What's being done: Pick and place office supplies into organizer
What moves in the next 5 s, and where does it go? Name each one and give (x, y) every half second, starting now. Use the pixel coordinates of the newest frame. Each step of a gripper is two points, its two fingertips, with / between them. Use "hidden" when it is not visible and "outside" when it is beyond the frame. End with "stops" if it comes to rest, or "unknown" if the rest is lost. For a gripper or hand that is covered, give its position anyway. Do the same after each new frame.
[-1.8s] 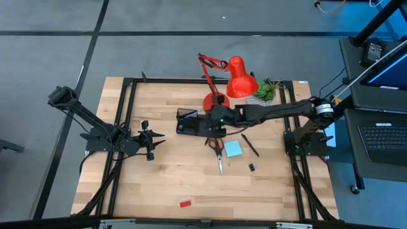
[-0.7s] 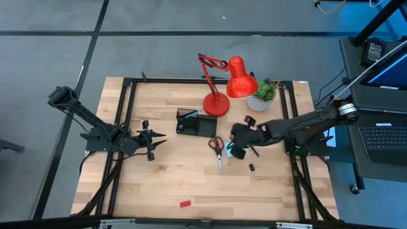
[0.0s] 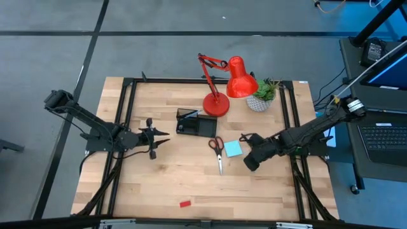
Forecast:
black binder clip: hidden hidden hidden hidden hidden hidden hidden hidden (217, 142) (200, 132) (196, 129)
robot's left gripper: (170, 135)/(170, 139) (171, 133)/(172, 137) (171, 133)/(172, 138) (171, 133)/(172, 138) (171, 133)/(172, 138) (171, 133)/(172, 138) (170, 127)/(171, 131) stops
robot's right gripper: (248, 159)/(251, 156) (253, 161)/(257, 159) (254, 164)/(258, 162) (252, 167)/(256, 165) (253, 167)/(256, 166) (254, 166)/(254, 166) (252, 165)/(252, 165) (240, 156)/(240, 156) (224, 143)/(224, 143) (204, 135)/(204, 135) (197, 130)/(197, 130)

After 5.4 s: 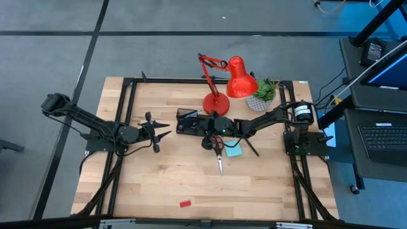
robot's left gripper: (171, 125)/(172, 131) (171, 125)/(172, 131) (171, 125)/(172, 131) (171, 125)/(172, 131) (171, 125)/(172, 131) (171, 125)/(172, 131) (171, 125)/(172, 131) (171, 127)/(172, 132) (171, 128)/(172, 134) (171, 128)/(172, 134) (173, 135)/(173, 141)
robot's right gripper: (195, 128)/(195, 128) (196, 128)/(196, 128) (196, 128)/(196, 128) (196, 129)/(196, 128) (196, 129)/(196, 127) (195, 129)/(195, 126) (194, 137)/(195, 130) (208, 147)/(208, 139) (219, 152)/(220, 145) (217, 151)/(219, 144) (226, 153)/(228, 147)

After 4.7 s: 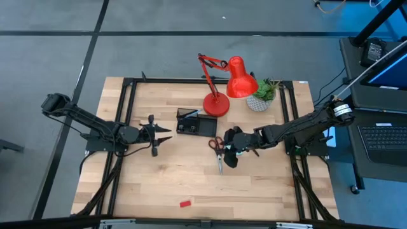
robot's left gripper: (172, 131)/(173, 136) (176, 139)/(176, 144) (188, 158)/(186, 164) (195, 186)/(192, 195) (191, 198)/(188, 208) (188, 202)/(187, 211) (186, 198)/(186, 206) (185, 198)/(185, 206) (184, 200)/(184, 207) (183, 199)/(183, 204) (185, 196)/(185, 199)
robot's right gripper: (218, 151)/(220, 145) (230, 153)/(233, 147) (232, 153)/(234, 146) (232, 152)/(234, 145) stops

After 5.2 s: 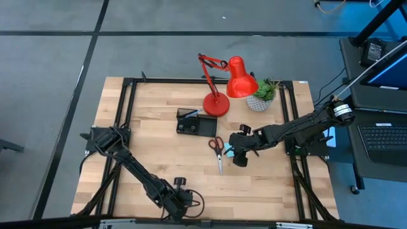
robot's left gripper: (186, 196)/(186, 200) (187, 194)/(186, 198) (187, 195)/(186, 199) (184, 172)/(183, 176) (188, 142)/(188, 145) (187, 128)/(186, 130) (187, 127)/(187, 130) (188, 128)/(188, 131) stops

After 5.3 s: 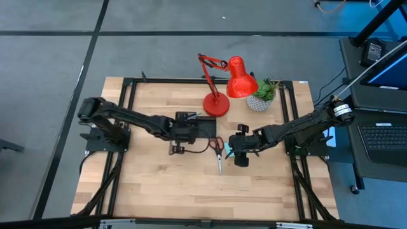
robot's left gripper: (188, 131)/(187, 133) (178, 126)/(178, 130) (176, 128)/(176, 132) (174, 129)/(175, 133) (174, 129)/(175, 134) (173, 130)/(173, 134) stops
robot's right gripper: (231, 150)/(231, 143) (232, 153)/(233, 146) (227, 155)/(229, 148) (221, 151)/(224, 145) (219, 146)/(223, 141) (213, 146)/(219, 142) stops

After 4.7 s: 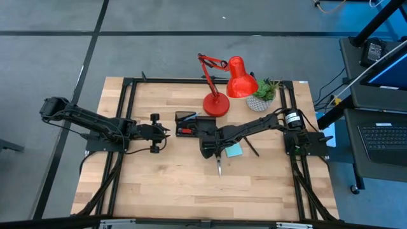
red-handled scissors: (218, 155) (218, 156) (220, 156) (217, 156) (212, 155) (197, 143) (185, 128) (181, 113) (179, 103) (179, 108) (180, 110)
robot's right gripper: (214, 147)/(220, 143) (214, 147)/(220, 143) (216, 146)/(218, 144) (215, 146)/(218, 144) (204, 148)/(206, 145) (187, 136)/(189, 133) (175, 117)/(177, 114) (170, 98)/(172, 94) (171, 96)/(173, 93) (171, 104)/(172, 101) (174, 107)/(175, 104)

